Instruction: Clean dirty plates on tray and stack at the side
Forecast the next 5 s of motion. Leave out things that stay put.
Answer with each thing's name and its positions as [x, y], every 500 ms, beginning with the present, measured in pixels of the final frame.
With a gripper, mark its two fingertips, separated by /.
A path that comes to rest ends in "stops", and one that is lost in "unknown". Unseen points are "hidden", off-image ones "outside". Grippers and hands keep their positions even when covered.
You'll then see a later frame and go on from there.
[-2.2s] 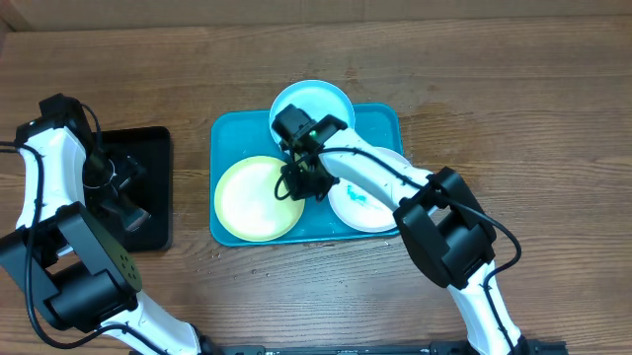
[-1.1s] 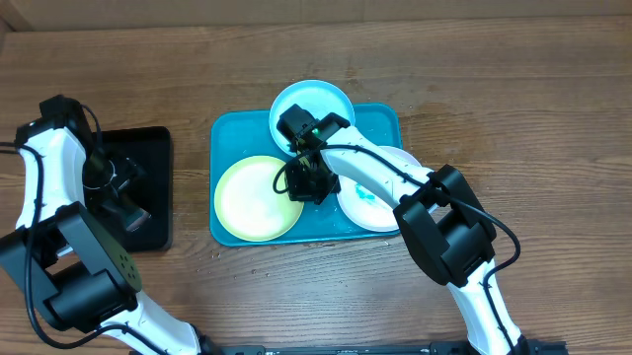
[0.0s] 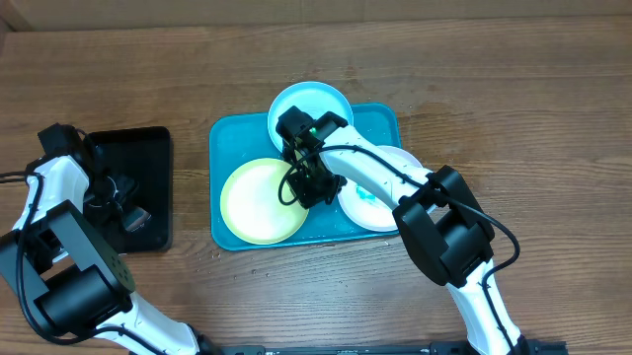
yellow plate: [265, 201] [265, 201] [260, 201] [260, 201] [261, 200] [262, 198] [263, 192] [264, 187] [263, 146] [260, 128] [267, 125]
sponge: [136, 218] [135, 208] [149, 167] [180, 173] [213, 188] [227, 192] [217, 186] [208, 180] [143, 182] [107, 186] [101, 189]
robot's left gripper: [119, 216]/[135, 195] [128, 204]/[128, 204] [141, 161]/[141, 161] [218, 146]/[218, 146] [243, 182]/[243, 182] [219, 182]/[219, 182] [236, 153]/[236, 153] [223, 184]/[223, 184] [130, 153]/[130, 153] [86, 181]/[86, 180] [90, 178]/[90, 178]
robot's right gripper: [305, 206]/[319, 199] [301, 202]/[316, 200] [303, 194]/[303, 193] [310, 182]/[310, 182] [309, 182]/[309, 181] [300, 182]/[300, 182] [308, 180]/[308, 180] [306, 176]/[306, 176] [312, 126]/[312, 126] [273, 115]/[273, 115] [279, 121]/[279, 121]

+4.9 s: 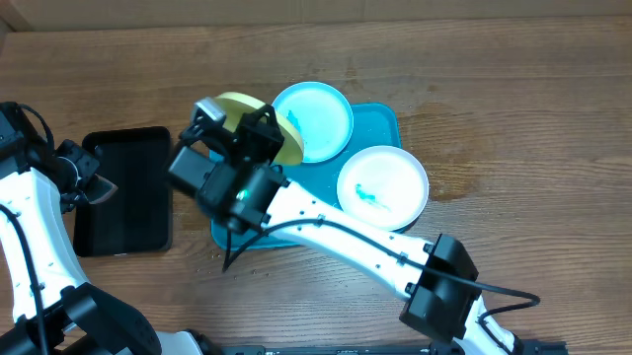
yellow plate: [258, 129] [294, 114] [461, 81] [478, 115] [484, 129] stops
light blue plate: [310, 121] [310, 121] [310, 121] [310, 121] [310, 121] [310, 121] [310, 121] [288, 139] [261, 161] [256, 169] [257, 172]
sponge: [101, 189] [103, 187] [103, 185] [103, 183] [104, 182] [104, 182] [103, 181] [113, 185] [127, 190] [132, 197] [154, 193]
robot's left gripper: [88, 179]/[89, 179] [92, 177]/[92, 176] [91, 176]/[91, 175] [92, 173]/[92, 172] [91, 172]/[91, 171] [91, 172]/[92, 171] [91, 171]/[91, 170] [90, 168]/[90, 167] [119, 182]/[119, 181] [127, 197]/[136, 185] [126, 187]/[126, 187]
robot's right gripper: [275, 112]/[275, 112] [342, 98]/[342, 98] [510, 95]/[510, 95] [527, 138]/[529, 139] [501, 95]/[537, 117] [363, 68]/[400, 69] [340, 112]/[361, 112] [333, 130]/[333, 130] [300, 155]/[300, 155] [300, 159]/[300, 159] [300, 166]/[300, 166]

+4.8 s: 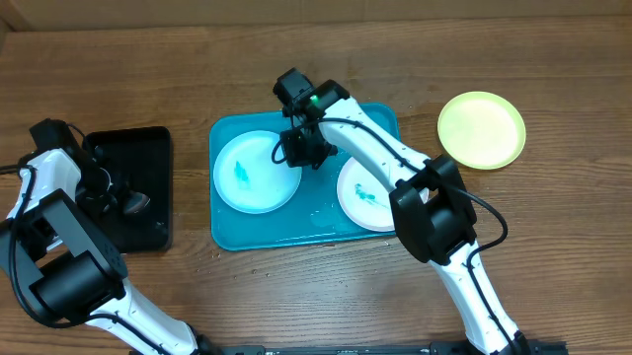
light blue plate: [257, 172] [257, 172] [257, 172] [259, 170] [261, 168] [263, 167] [265, 167] [266, 162] [273, 159] stops
sponge: [134, 202] [184, 178] [234, 155] [240, 159] [234, 170] [234, 178] [238, 183] [209, 150] [129, 164] [134, 178] [192, 153]
robot's left gripper: [127, 195]/[127, 194] [120, 143]/[120, 143] [229, 145]/[229, 145] [260, 164]/[260, 164] [223, 169]/[224, 169] [256, 172]/[256, 172] [229, 177]/[230, 177] [198, 136]/[198, 136] [118, 158]/[118, 157] [131, 166]/[131, 166] [224, 132]/[224, 132]
robot's right gripper: [300, 163]/[300, 163] [302, 163]/[302, 163] [300, 160]/[300, 160] [301, 161]/[301, 161] [303, 162]/[303, 162] [309, 158]/[310, 158] [310, 158]/[310, 158] [312, 152]/[312, 152] [316, 103]/[316, 103] [323, 110]/[342, 106] [313, 143]/[331, 142]

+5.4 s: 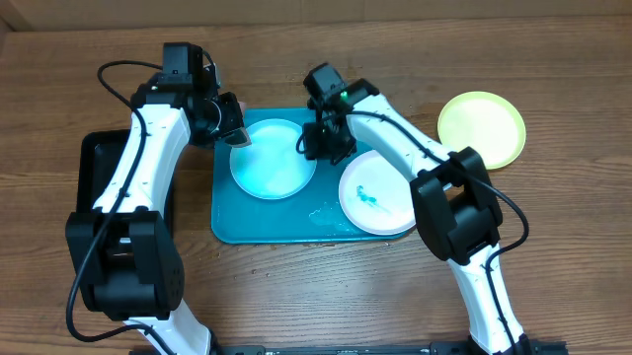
light blue plate: [273, 159] [271, 161] [269, 164] [269, 166] [269, 168] [276, 167] [275, 142] [277, 123] [288, 132] [414, 90] [491, 107]
sponge: [239, 132] [239, 149] [239, 165] [264, 158] [249, 173] [214, 161] [154, 161] [124, 170] stops
robot's left gripper: [236, 124]/[237, 124] [267, 145]/[268, 145] [237, 158]/[238, 158] [263, 144]/[263, 144] [259, 172]/[259, 172] [207, 151]/[207, 151] [129, 153]/[129, 153] [112, 162]/[113, 162] [117, 161]/[117, 160] stops
robot's right gripper: [308, 157]/[325, 156] [313, 163]/[314, 163] [314, 163]/[314, 163] [313, 164]/[314, 164] [312, 166]/[312, 166] [318, 167]/[318, 167] [311, 117]/[311, 117] [301, 98]/[301, 98] [304, 115]/[304, 115] [466, 80]/[466, 80] [548, 121]/[549, 122]

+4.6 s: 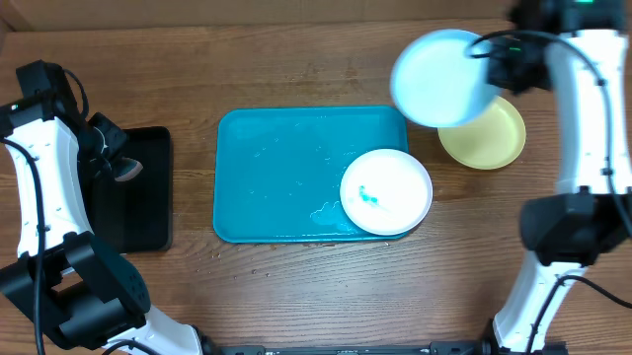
light blue plate: [444, 78] [503, 114] [495, 120] [487, 125] [482, 128] stops
white plate: [386, 192] [386, 192] [386, 192] [386, 192] [386, 192] [386, 192] [372, 179] [347, 171] [321, 172] [305, 174] [305, 174]
sponge: [126, 169] [126, 169] [126, 168] [126, 168] [127, 167] [128, 165] [130, 164] [133, 169] [138, 179] [143, 188] [143, 185]
robot's left gripper: [118, 160]/[118, 160] [118, 159]/[118, 158] [118, 159]/[119, 158] [118, 158]/[118, 157] [118, 156]/[118, 156] [119, 155]/[119, 155] [119, 154]/[120, 154] [126, 151]/[126, 151] [119, 154]/[119, 154] [139, 182]/[140, 182] [135, 176]/[135, 176]
robot's right gripper: [500, 87]/[500, 87] [541, 124]/[549, 129] [464, 126]/[486, 136] [422, 164]/[450, 168] [425, 185]/[446, 187] [420, 189]/[438, 191] [422, 186]/[423, 186] [356, 171]/[356, 171] [341, 170]/[357, 170] [339, 168]/[356, 168] [333, 164]/[350, 164]

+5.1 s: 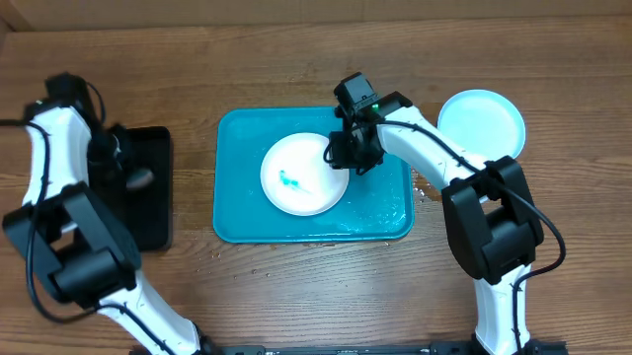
white plate: [304, 174] [298, 176] [294, 176] [294, 176] [288, 175] [286, 176] [290, 179] [293, 181] [292, 181] [290, 181] [286, 182]
sponge: [138, 178] [215, 141] [289, 175] [302, 186] [275, 184] [261, 181] [267, 176] [273, 172] [268, 185] [260, 190] [242, 165]
robot's left gripper: [134, 162]/[134, 162] [216, 141]/[216, 141] [290, 169]/[290, 168] [301, 175]/[301, 175] [265, 176]/[265, 176] [269, 165]/[269, 165] [296, 187]/[296, 187] [276, 167]/[277, 167] [307, 182]/[308, 182] [248, 183]/[248, 183] [228, 138]/[228, 138]
robot's right gripper: [331, 165]/[346, 164] [328, 171]/[339, 171] [331, 171]/[336, 171] [331, 171]/[336, 171] [327, 175]/[332, 175] [330, 176]/[331, 176] [333, 175]/[335, 175] [333, 175]/[335, 175] [335, 175]/[336, 175] [331, 177]/[332, 177] [330, 178]/[330, 178]

